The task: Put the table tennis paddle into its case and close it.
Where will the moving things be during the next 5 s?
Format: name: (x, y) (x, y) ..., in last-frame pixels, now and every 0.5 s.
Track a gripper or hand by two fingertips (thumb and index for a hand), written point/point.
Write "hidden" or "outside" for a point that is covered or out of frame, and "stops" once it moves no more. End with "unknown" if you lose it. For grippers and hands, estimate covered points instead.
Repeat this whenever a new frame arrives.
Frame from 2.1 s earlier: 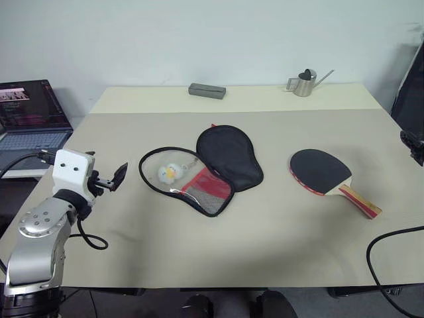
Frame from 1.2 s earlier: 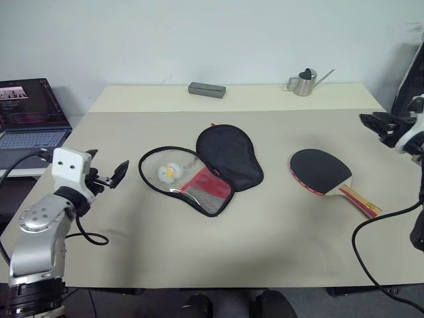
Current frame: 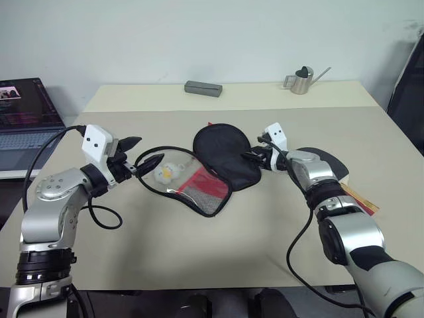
red and black paddle case: (201, 170) (201, 170) (201, 170) (201, 170) (197, 169) (208, 171) (222, 176) stops
white plush zipper charm: (170, 173) (170, 173) (170, 173) (168, 173) (163, 174) (169, 170) (178, 165) stops
left gripper: (142, 138)/(164, 154) (154, 143)/(172, 160) (156, 147)/(171, 165) (157, 146)/(172, 166) (157, 146)/(172, 166) (169, 158)/(182, 178) (185, 162)/(195, 185) (190, 163)/(199, 186) (190, 163)/(199, 186) (192, 162)/(201, 186) (202, 157)/(209, 185)
right gripper: (241, 154)/(250, 149) (235, 158)/(244, 147) (232, 155)/(244, 145) (232, 161)/(240, 147) (231, 162)/(235, 152) (246, 164)/(248, 160) (261, 171)/(263, 168) (263, 173)/(266, 168) (270, 167)/(278, 153) (290, 156)/(307, 151) (330, 176)/(354, 167)

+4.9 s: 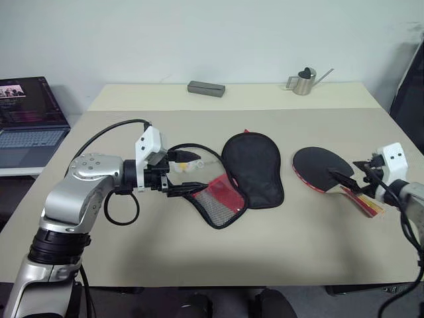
table tennis paddle: (328, 179) (328, 179) (327, 176) (326, 165) (286, 151) (249, 150) (250, 156) (251, 156) (248, 159) stops
left gripper: (201, 157)/(209, 185) (205, 156)/(211, 185) (205, 156)/(211, 185) (199, 156)/(207, 184) (186, 153)/(197, 179) (179, 152)/(191, 178) (179, 153)/(192, 178) (177, 145)/(191, 172) (178, 146)/(192, 172) stops
right gripper: (327, 170)/(352, 162) (339, 197)/(358, 187) (339, 194)/(352, 187) (335, 184)/(348, 179) (294, 173)/(306, 169) (255, 172)/(266, 167) (254, 178)/(264, 173) (254, 178)/(265, 172) (243, 175)/(262, 169) (237, 174)/(260, 165) (238, 177)/(260, 167)

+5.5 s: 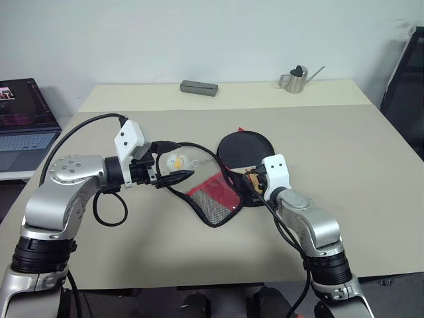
red and black paddle case: (224, 178) (224, 178) (224, 178) (224, 178) (224, 178) (224, 178) (234, 169) (249, 162) (252, 165) stops
left gripper: (182, 145)/(195, 172) (182, 145)/(195, 171) (180, 144)/(193, 170) (145, 174)/(160, 192) (149, 179)/(164, 196) (164, 176)/(177, 193) (197, 162)/(207, 182) (238, 154)/(247, 175) (242, 153)/(252, 175) (206, 141)/(219, 165) (187, 149)/(200, 174)
right gripper: (239, 180)/(260, 169) (240, 182)/(260, 170) (238, 178)/(262, 168) (275, 152)/(291, 136) (287, 148)/(294, 122) (288, 153)/(293, 125) (299, 151)/(304, 122) (305, 155)/(311, 125) (304, 160)/(312, 133) (295, 168)/(307, 146) (283, 166)/(299, 153)

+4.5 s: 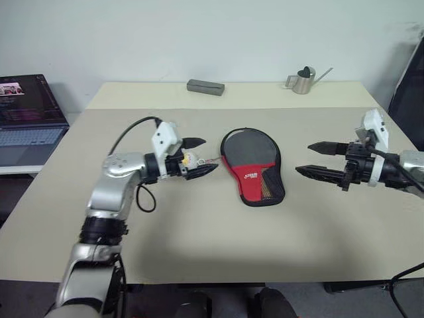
table tennis paddle: (246, 161) (246, 161) (246, 161) (246, 161) (246, 161) (244, 162) (243, 168) (243, 188) (244, 209) (245, 214) (245, 217)
red and black paddle case: (252, 165) (252, 165) (251, 165) (249, 165) (247, 165) (245, 164) (243, 171) (243, 193) (244, 215) (245, 220) (245, 223)
white plush zipper charm: (183, 160) (183, 160) (183, 160) (183, 160) (183, 160) (182, 161) (178, 162) (180, 162) (190, 166) (192, 168) (194, 170)
left gripper: (206, 141)/(219, 165) (187, 149)/(200, 174) (187, 147)/(200, 171) (187, 146)/(201, 170) (186, 147)/(200, 171) (180, 160)/(192, 184) (172, 186)/(179, 213) (174, 205)/(177, 236) (181, 207)/(182, 240) (181, 205)/(182, 237) (183, 203)/(184, 235)
right gripper: (295, 168)/(307, 146) (283, 166)/(299, 153) (267, 168)/(287, 161) (258, 171)/(276, 166) (258, 170)/(272, 167) (256, 173)/(262, 171) (252, 181)/(257, 179) (251, 204)/(256, 202) (252, 226)/(257, 224) (253, 229)/(258, 227) (254, 232)/(259, 230)

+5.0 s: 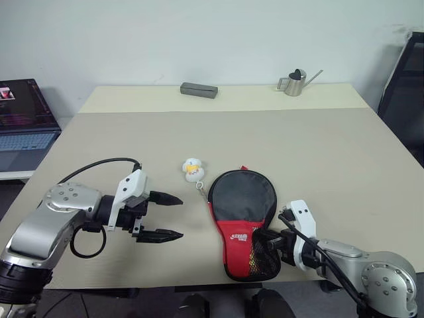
white plush zipper charm: (194, 170) (194, 170) (194, 170) (194, 170) (194, 170) (194, 170) (194, 170) (195, 170) (197, 173) (199, 177) (202, 165)
left gripper: (183, 203)/(184, 235) (186, 200)/(186, 232) (189, 197)/(191, 229) (172, 188)/(182, 214) (161, 169)/(177, 189) (169, 160)/(185, 179) (187, 155)/(202, 170) (193, 163)/(208, 177) (196, 170)/(206, 179) (199, 176)/(209, 185) (202, 164)/(211, 172)
right gripper: (254, 232)/(259, 230) (252, 232)/(264, 229) (274, 202)/(293, 194) (247, 207)/(258, 187) (218, 204)/(228, 182) (225, 212)/(235, 188) (224, 214)/(235, 190) (222, 214)/(234, 191) (220, 213)/(233, 189) (220, 209)/(235, 188) (219, 209)/(235, 187)

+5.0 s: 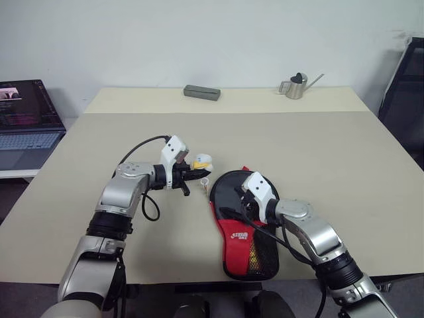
white plush zipper charm: (202, 165) (211, 162) (209, 154) (215, 146) (227, 140) (242, 137) (260, 142) (266, 159) (264, 161) (264, 161) (268, 161)
left gripper: (202, 164)/(211, 172) (210, 162)/(218, 169) (207, 153)/(216, 160) (214, 145)/(222, 152) (226, 138)/(234, 145) (240, 135)/(247, 142) (259, 139)/(265, 145) (264, 155)/(271, 165) (258, 143)/(274, 162) (211, 121)/(223, 142) (217, 164)/(226, 189)
right gripper: (219, 209)/(235, 187) (217, 207)/(233, 187) (216, 208)/(233, 188) (214, 210)/(232, 191) (212, 213)/(231, 194) (211, 216)/(229, 197) (211, 219)/(231, 200) (209, 221)/(230, 201) (207, 220)/(226, 200) (213, 215)/(231, 193) (243, 215)/(257, 196)
human hand: outside outside outside outside outside outside (12, 172)/(20, 174) (5, 189)/(11, 193) outside outside outside

